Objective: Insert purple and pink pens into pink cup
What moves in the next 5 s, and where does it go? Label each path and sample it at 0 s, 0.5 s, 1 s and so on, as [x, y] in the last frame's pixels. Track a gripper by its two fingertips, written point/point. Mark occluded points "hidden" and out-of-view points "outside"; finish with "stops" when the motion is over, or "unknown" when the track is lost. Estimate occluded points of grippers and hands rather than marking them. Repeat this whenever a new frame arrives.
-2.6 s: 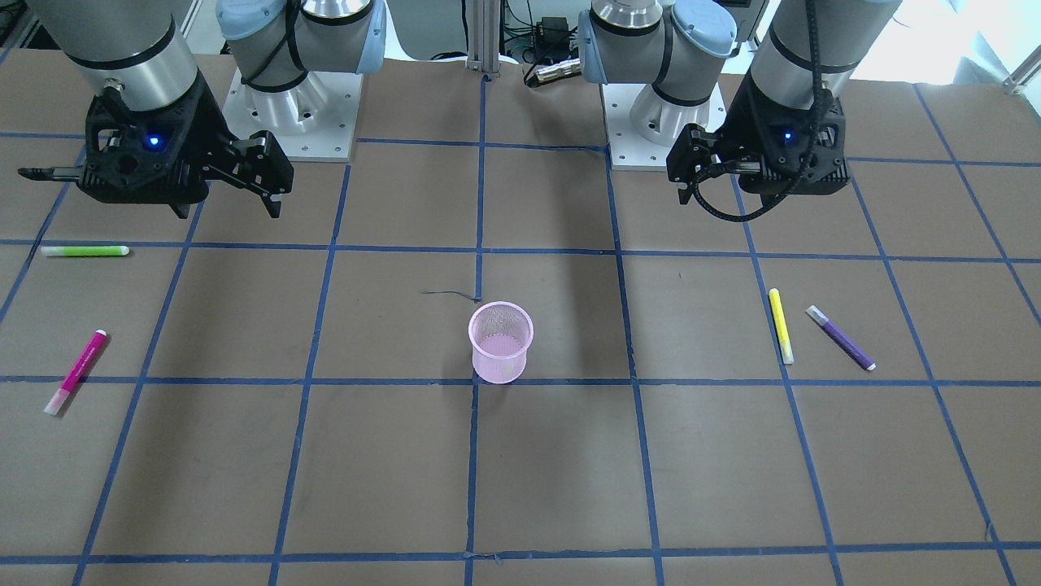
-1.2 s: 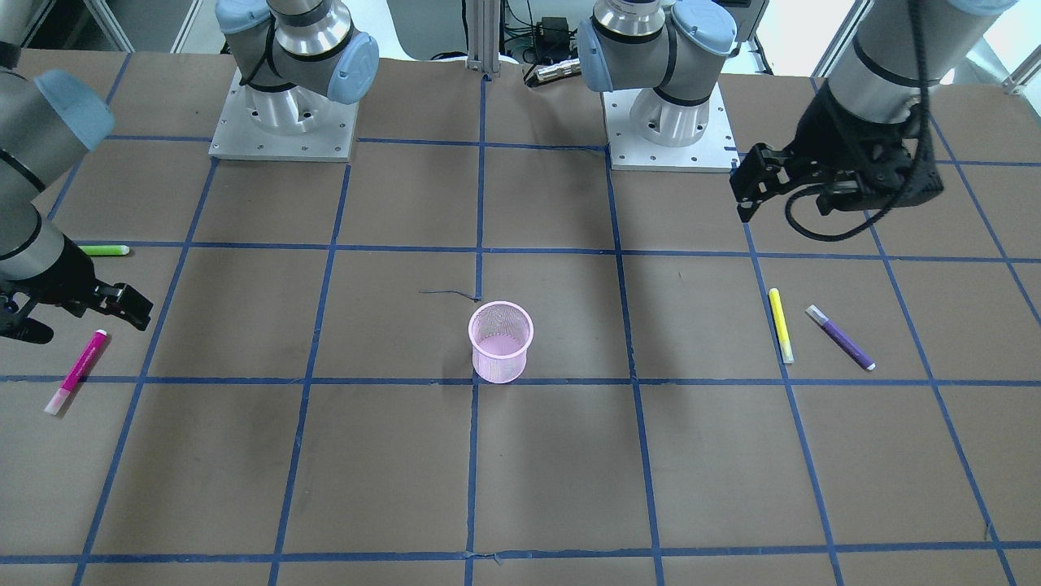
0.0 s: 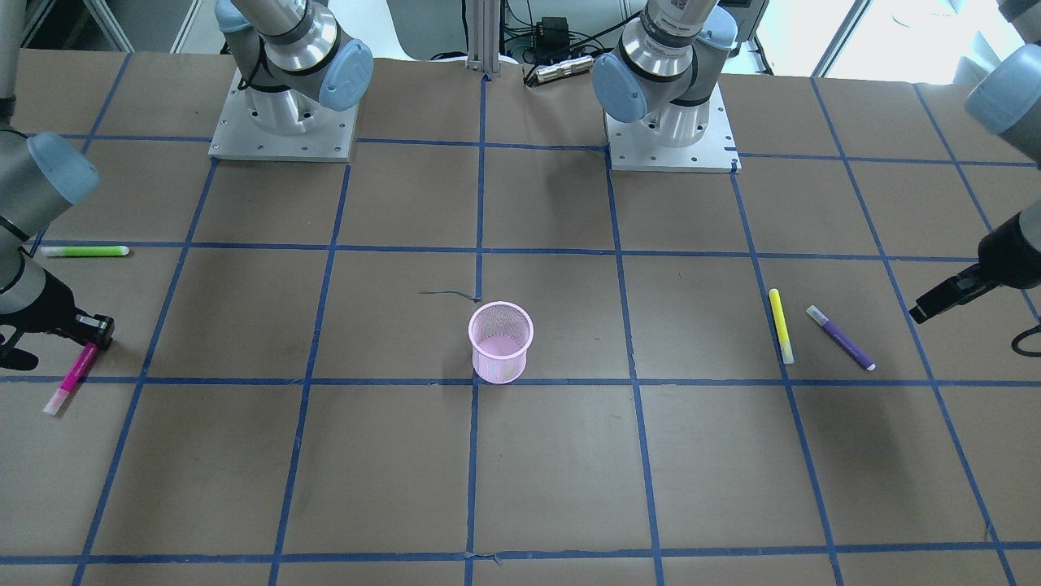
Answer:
pink pen: [76, 373] [110, 374] [143, 375] [202, 367] [320, 339] [439, 310] [516, 297] [511, 316] [506, 334] stops
purple pen: [841, 339] [841, 339] [841, 339] [844, 338] [855, 337] [865, 336] [875, 336] [885, 338] [895, 340] [842, 343] [782, 346]
robot's left gripper: [959, 300]/[912, 322] [919, 333]/[879, 356] [895, 355]/[862, 379] [880, 356]/[857, 374] [869, 356]/[853, 368] [867, 359]/[861, 364] [923, 360]/[916, 366] [947, 361]/[939, 367] [934, 366]/[926, 372] [902, 373]/[893, 379] [826, 377]/[816, 383]
robot's right gripper: [105, 344]/[73, 337] [90, 343]/[79, 340] [101, 332]/[90, 329] [274, 341]/[265, 336] [459, 292]/[451, 287] [527, 265]/[519, 258] [551, 274]/[545, 266] [552, 292]/[546, 282] [547, 313]/[531, 283] [479, 349]/[453, 317] [348, 337]/[294, 311]

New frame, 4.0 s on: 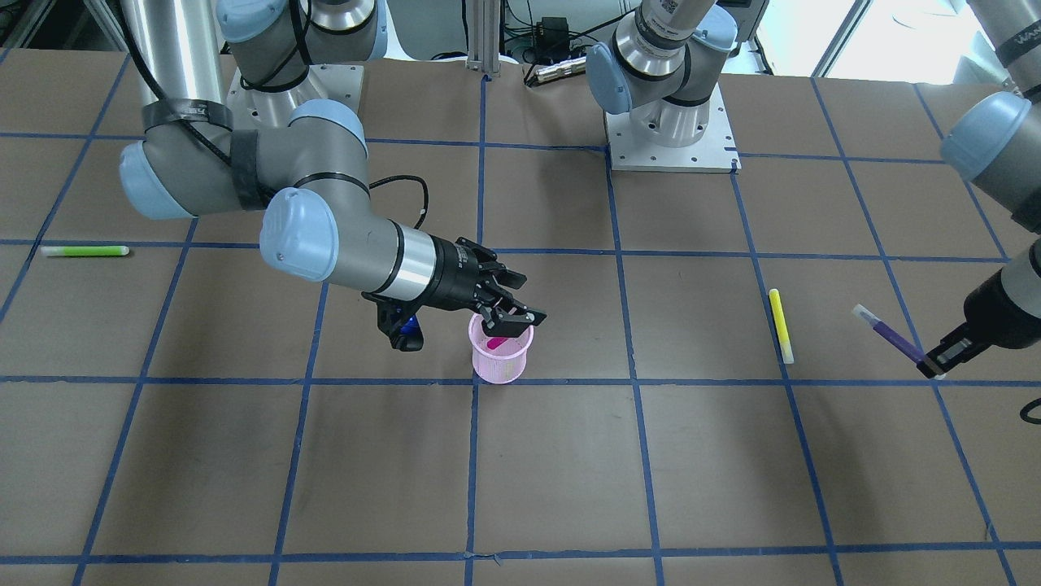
purple pen: [896, 340] [836, 344] [777, 347] [714, 349] [574, 333] [537, 328] [526, 329] [517, 330] [508, 332] stops
robot's left gripper: [932, 367]/[924, 372] [897, 373]/[888, 380] [816, 376]/[806, 383] [702, 373]/[691, 380] [605, 357]/[594, 363] [567, 348]/[557, 355] [546, 356]/[535, 363] [539, 353]/[529, 360] [534, 350]/[524, 356] [546, 337]/[504, 363] [562, 325]/[498, 352]
robot's right gripper: [545, 317]/[527, 284] [467, 350]/[439, 319] [336, 335]/[279, 309] [263, 265]/[183, 245] [245, 237]/[156, 224] [256, 205]/[164, 202] stops

